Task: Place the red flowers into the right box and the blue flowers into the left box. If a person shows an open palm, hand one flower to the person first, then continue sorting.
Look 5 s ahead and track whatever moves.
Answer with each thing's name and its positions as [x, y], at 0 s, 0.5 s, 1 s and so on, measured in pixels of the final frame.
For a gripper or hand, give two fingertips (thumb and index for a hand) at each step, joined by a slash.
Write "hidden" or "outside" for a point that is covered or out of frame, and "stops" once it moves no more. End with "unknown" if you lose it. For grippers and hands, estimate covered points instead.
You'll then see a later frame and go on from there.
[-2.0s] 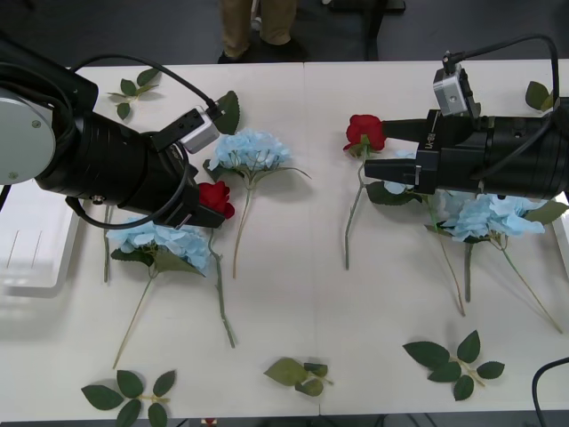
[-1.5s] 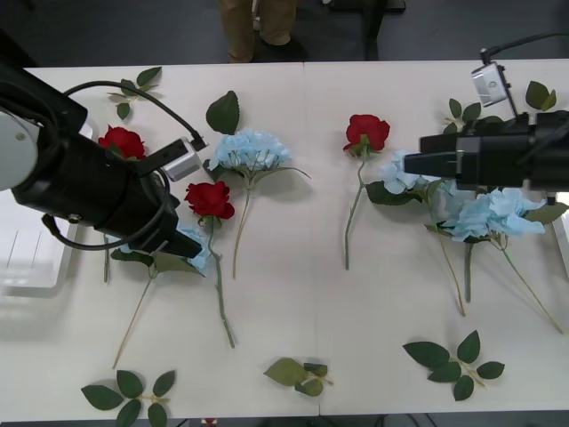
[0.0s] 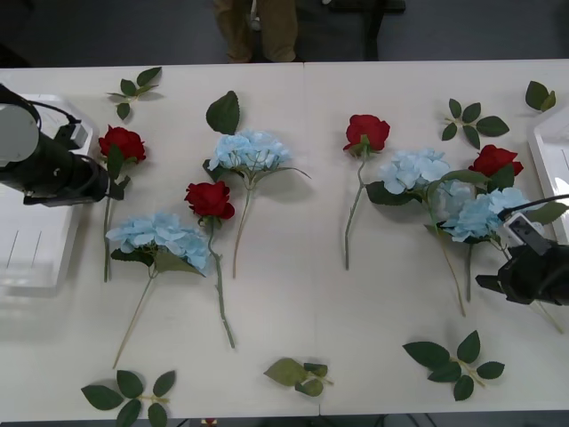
red rose: [116, 182] [116, 182] [116, 182] [116, 182] [118, 182] [135, 161] [170, 110] [212, 67] [304, 70] [437, 97] [433, 95]
blue hydrangea: [499, 237] [497, 232] [487, 190] [372, 130] [241, 92] [233, 103] [257, 119] [307, 147] [392, 200] [375, 219] [375, 219]
robot's left gripper: [120, 195]/[77, 200] [135, 191]/[93, 193] [145, 203]/[104, 204] [143, 197]/[102, 197] [129, 201]/[110, 201] [120, 204]/[119, 204] [148, 173]/[148, 173] [204, 98]/[204, 98] [306, 87]/[306, 87] [411, 131]/[411, 130] [412, 132]/[411, 131]
robot's right gripper: [481, 278]/[509, 253] [488, 268]/[492, 265] [504, 216]/[504, 216] [350, 157]/[350, 157] [209, 128]/[209, 128] [204, 124]/[204, 124] [206, 119]/[206, 120] [322, 181]/[322, 181] [413, 224]/[414, 223] [369, 232]/[381, 227] [444, 201]/[466, 186]

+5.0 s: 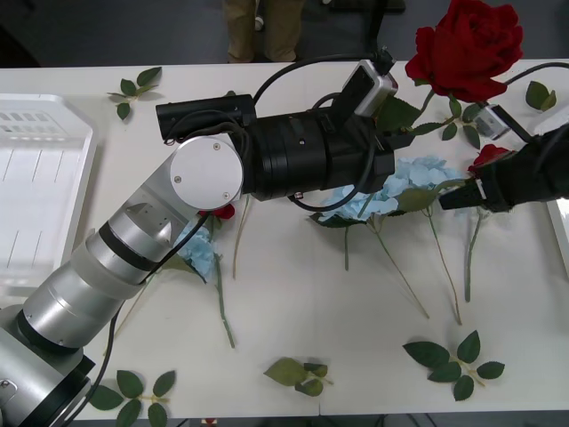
red rose: [433, 95] [432, 94] [427, 94] [423, 93] [418, 93] [462, 84] [505, 76] [537, 83] [550, 113] [519, 85] [449, 40]
person's hand: outside outside outside outside outside outside outside [304, 64]/[333, 81] [280, 160]/[309, 190] [274, 193]/[299, 229] [282, 183]/[298, 217]
robot's left gripper: [412, 132]/[411, 131] [411, 132]/[411, 132] [408, 132]/[408, 131] [407, 128]/[407, 127] [403, 125]/[403, 124] [415, 141]/[387, 104] [319, 162]/[292, 121] [195, 207]/[160, 183] [147, 237]/[101, 215] [147, 234]/[99, 211] [147, 233]/[100, 210]
robot's right gripper: [444, 201]/[466, 186] [412, 225]/[411, 203] [390, 220]/[383, 214] [349, 170]/[347, 169] [342, 161]/[342, 161] [377, 171]/[378, 171] [519, 172]/[519, 172] outside outside [537, 165]/[538, 164] [435, 117]/[436, 117]

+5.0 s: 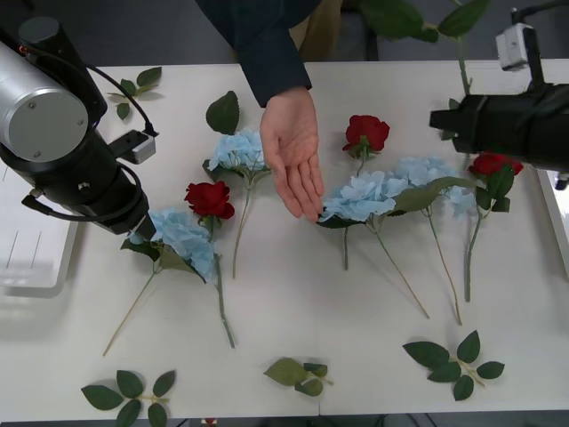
red rose: [449, 40] [391, 49] [342, 58] hidden hidden hidden hidden hidden hidden hidden hidden
person's hand: [282, 183]/[298, 217] [298, 7]/[325, 3] outside outside outside outside outside outside outside outside outside
robot's left gripper: [147, 233]/[100, 210] [146, 232]/[99, 208] [145, 230]/[97, 206] [147, 229]/[99, 206] [148, 229]/[100, 206] [157, 233]/[109, 211] [181, 272]/[139, 256] [176, 288]/[137, 266] [176, 290]/[137, 267] [183, 287]/[145, 264] [167, 305]/[129, 281]
robot's right gripper: [435, 117]/[436, 117] [367, 12]/[370, 12] [323, 21]/[326, 21] [296, 22]/[340, 26] [356, 99]/[418, 92] [462, 202]/[516, 201] [478, 197]/[525, 200] [470, 211]/[516, 216] [453, 210]/[483, 211] [473, 209]/[475, 209] outside

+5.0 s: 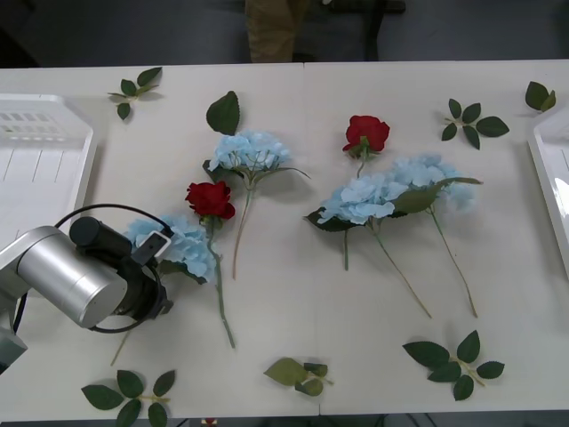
blue hydrangea: [373, 221] [373, 221] [373, 221] [373, 221] [373, 221] [373, 221] [373, 221] [364, 230] stops
blue hydrangea: [429, 204] [429, 204] [429, 204] [429, 204] [429, 204] [429, 204] [429, 204] [418, 205] [432, 185] [445, 118] [388, 109]
blue hydrangea: [164, 265] [164, 268] [158, 262] [60, 185] [7, 125] [10, 138] [19, 161] [21, 166] stops
robot's left gripper: [167, 305]/[129, 281] [153, 299]/[140, 291] [144, 291]/[143, 290] [48, 221]/[47, 221] outside outside [3, 175]/outside [34, 197]/outside [116, 213]/[73, 198] [206, 248]/[163, 240] [220, 253]/[179, 243]
robot's right gripper: outside outside outside outside [508, 181]/[545, 174] [452, 238]/[485, 224] [412, 235]/[443, 218] [412, 222]/[417, 219] [446, 200]/[447, 199] [441, 138]/[441, 138] [377, 146]/[377, 146]

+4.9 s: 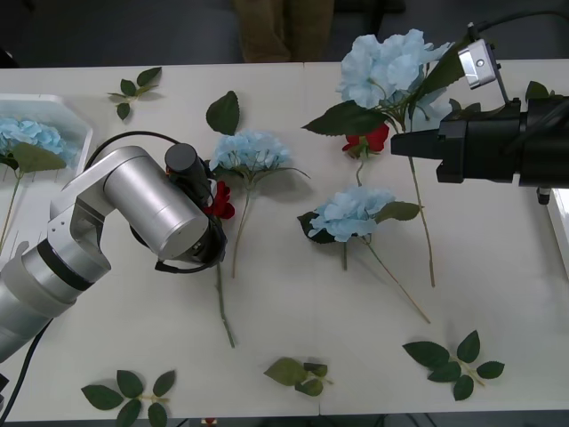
blue hydrangea: [399, 112] [344, 98] [319, 82] [301, 62] [297, 57] [298, 55] [299, 54] [295, 57] [177, 80] [60, 102] [6, 138]
robot's left gripper: [220, 255]/[178, 245] [220, 207]/[188, 188] [241, 168]/[225, 137] [284, 199]/[274, 172] [303, 182]/[292, 160] [322, 164]/[313, 152] [322, 156]/[322, 156] [309, 158]/[309, 158] [179, 204]/[179, 204] [22, 186]/[22, 186] outside
robot's right gripper: [390, 143]/[390, 142] [331, 139]/[332, 139] [308, 118]/[309, 118] [284, 85]/[285, 85] [283, 80]/[283, 80] [284, 79]/[284, 79] [283, 78]/[288, 78] [333, 93]/[355, 88] [445, 202]/[465, 190] [413, 236]/[438, 218] [362, 267]/[388, 246]

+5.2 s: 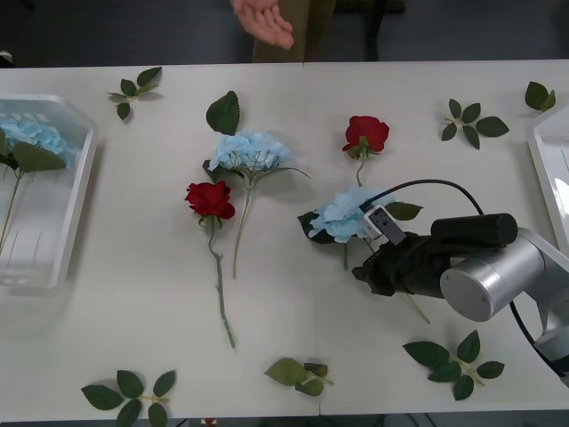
blue hydrangea: [361, 231] [355, 235] [361, 236] [367, 237] [373, 238] [374, 244] [391, 265] [395, 270] [395, 270] [395, 271] [397, 274]
blue hydrangea: [2, 156] [11, 178] [12, 180] stops
person's hand: [237, 11]/[274, 43] [214, 133]/[258, 175] [216, 142]/[258, 182] [218, 150]/[258, 189] [220, 158]/[258, 196] [221, 160]/[260, 197] [223, 162]/[263, 198] [226, 162]/[264, 199] stops
robot's left gripper: outside outside outside [3, 263]/outside [23, 226]/outside [116, 218]/[94, 194] [160, 213]/[143, 176] [157, 217]/[146, 172] stops
robot's right gripper: [356, 270]/[379, 251] [366, 257]/[366, 257] [368, 251]/[368, 251] [403, 217]/[403, 217] [381, 229]/[405, 213] [379, 259]/[413, 223] [385, 276]/[415, 236] [404, 280]/[435, 243] [393, 307]/[424, 273] [384, 294]/[407, 272] [395, 282]/[395, 282]

